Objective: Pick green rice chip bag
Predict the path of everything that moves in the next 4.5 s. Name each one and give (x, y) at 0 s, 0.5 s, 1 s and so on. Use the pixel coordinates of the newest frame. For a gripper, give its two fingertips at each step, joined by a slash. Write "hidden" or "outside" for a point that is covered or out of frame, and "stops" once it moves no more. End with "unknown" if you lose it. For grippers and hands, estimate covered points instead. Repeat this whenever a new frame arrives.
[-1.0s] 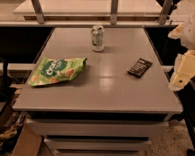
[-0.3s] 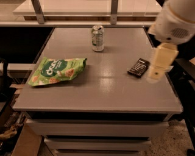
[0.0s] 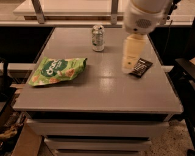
green rice chip bag: (58, 71) (58, 71) (58, 71) (58, 71) (58, 71) (58, 71) (58, 68) (58, 63) (58, 59) (57, 53)
robot gripper: (127, 72)/(124, 27) (96, 66)/(96, 26) (71, 69)/(73, 30) (62, 75)/(64, 39) (59, 79)/(61, 48) (60, 81)/(60, 57) (60, 77)/(60, 59) (60, 70)/(60, 57) (61, 62)/(60, 55) (60, 57)/(60, 49)

